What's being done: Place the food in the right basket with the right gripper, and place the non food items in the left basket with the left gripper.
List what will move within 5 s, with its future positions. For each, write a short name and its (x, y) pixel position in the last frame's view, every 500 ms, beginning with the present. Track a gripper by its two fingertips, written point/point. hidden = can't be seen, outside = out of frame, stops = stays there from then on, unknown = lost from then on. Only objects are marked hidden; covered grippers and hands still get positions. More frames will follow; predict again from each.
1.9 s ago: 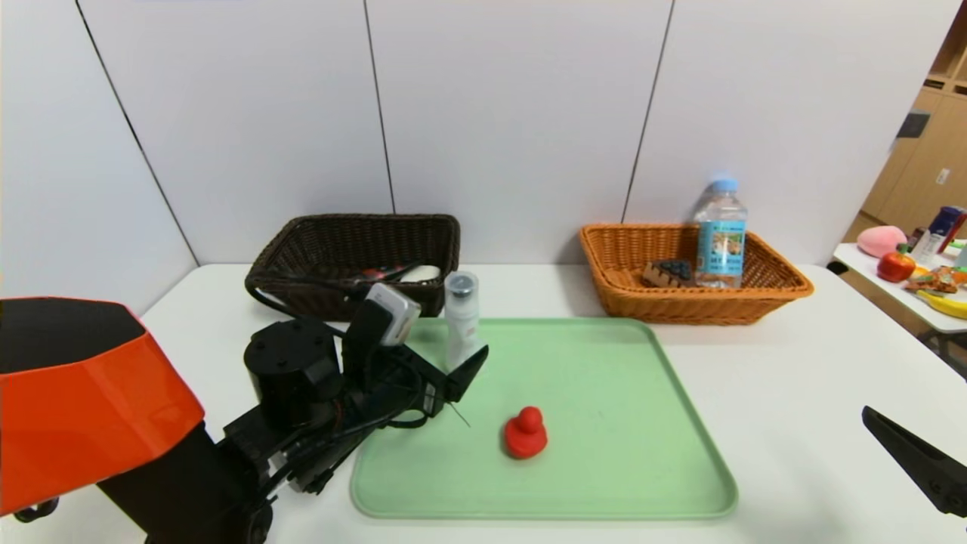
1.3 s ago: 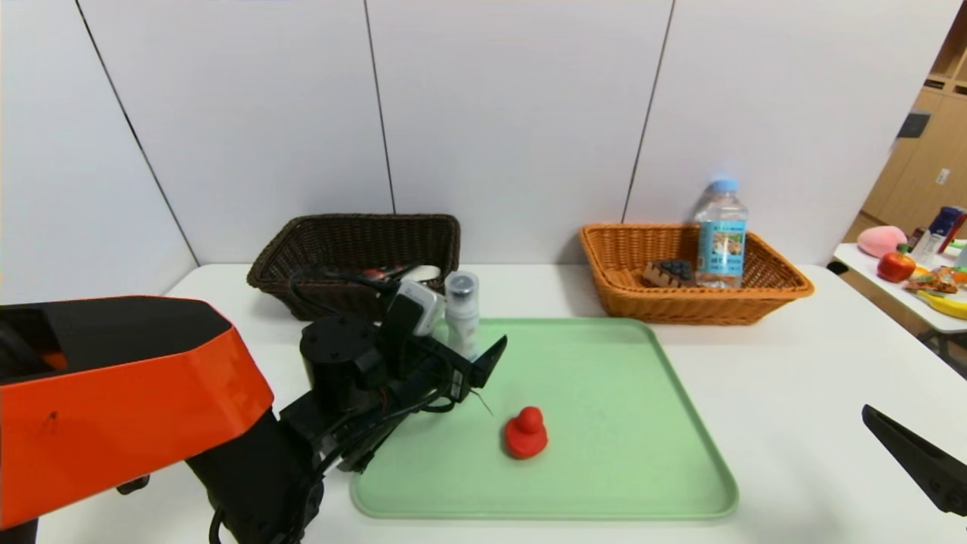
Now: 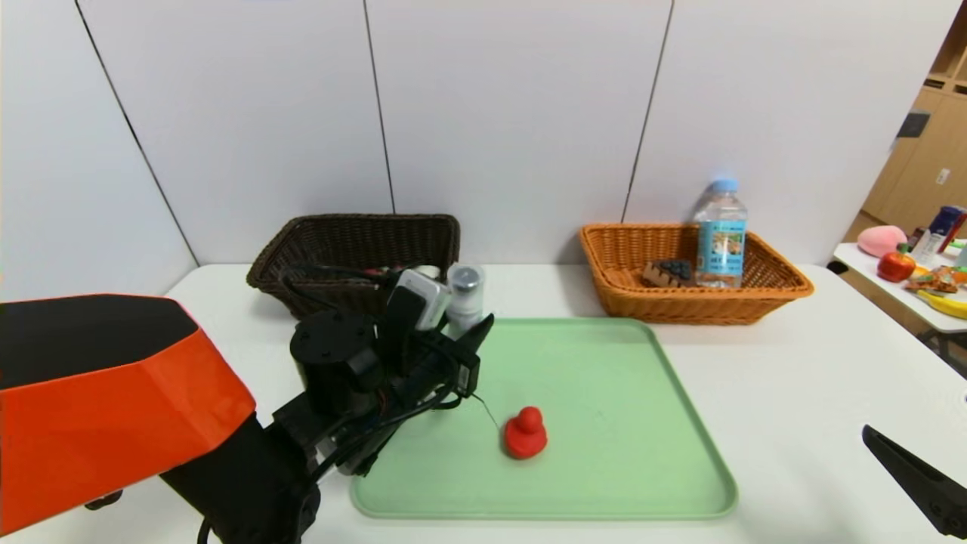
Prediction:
small white bottle: (464, 313) (407, 211) (375, 198) (368, 218) (366, 234) (379, 248) (404, 263) (414, 269) stops
robot's left gripper: (467, 309)/(488, 321) (431, 206)/(456, 216) (358, 187)/(380, 193) (370, 217)/(389, 223) (370, 226)/(389, 233) (354, 213)/(396, 227) (338, 156)/(397, 174) (304, 84)/(381, 109) (390, 275)/(461, 322) (468, 341)/(544, 399) (504, 370)/(576, 429)
robot's right gripper: (888, 445)/outside (887, 454)/outside (893, 455)/outside (900, 463)/outside (905, 463)/outside (906, 462)/outside stops

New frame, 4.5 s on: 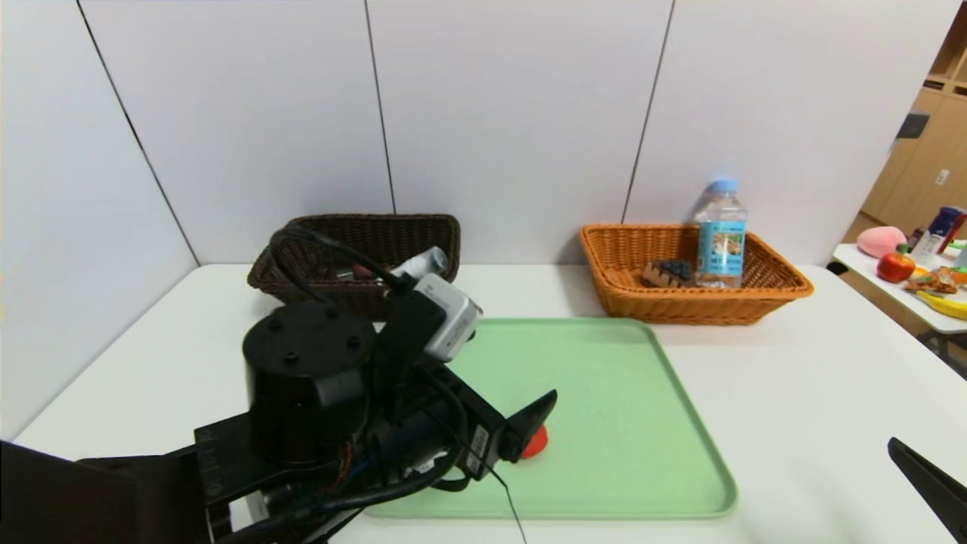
red toy duck: (526, 434) (526, 434) (526, 434) (526, 434) (526, 434) (521, 430) (505, 400) (478, 339) (451, 278) (371, 222) (323, 223)
robot's left gripper: (472, 342)/(548, 401) (504, 374)/(577, 434) (502, 404)/(571, 468) (503, 413)/(568, 475) (495, 403)/(558, 459) (508, 404)/(543, 436) (521, 413)/(529, 420) (516, 387)/(525, 394) (472, 280)/(481, 285) (327, 176)/(336, 178) (315, 205)/(332, 211)
robot's right gripper: (913, 458)/outside (911, 459)/outside (910, 460)/outside (925, 474)/outside (945, 474)/outside (947, 473)/outside (951, 459)/outside (928, 363)/outside (844, 286)/(939, 261) (779, 244)/(868, 224) (750, 259)/(834, 240)

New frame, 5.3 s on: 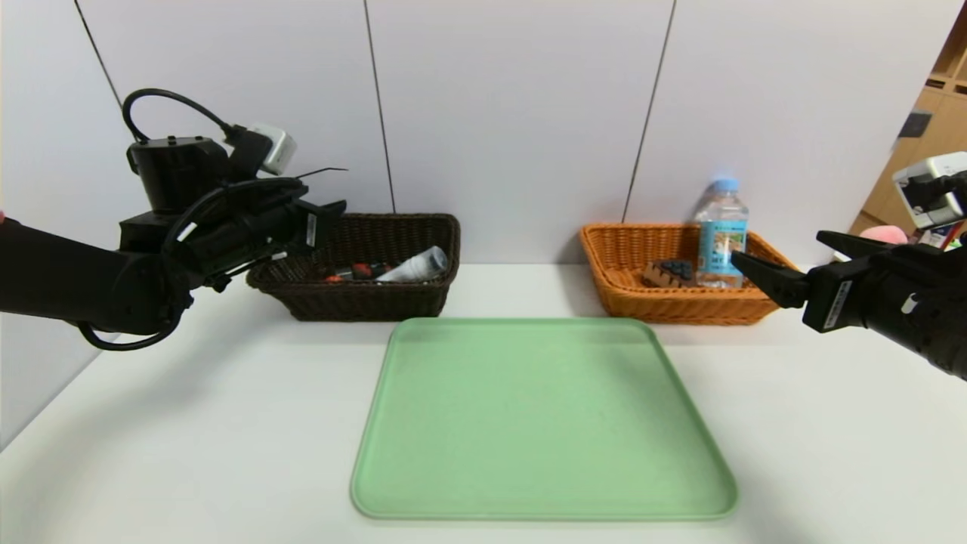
robot's left gripper: (305, 195)/(342, 208) (191, 176)/(259, 196) outside/(105, 318) outside/(88, 533) outside outside outside outside outside outside outside
robot's right gripper: (748, 260)/(831, 242) (812, 244)/(907, 226) outside outside outside outside outside outside outside outside outside

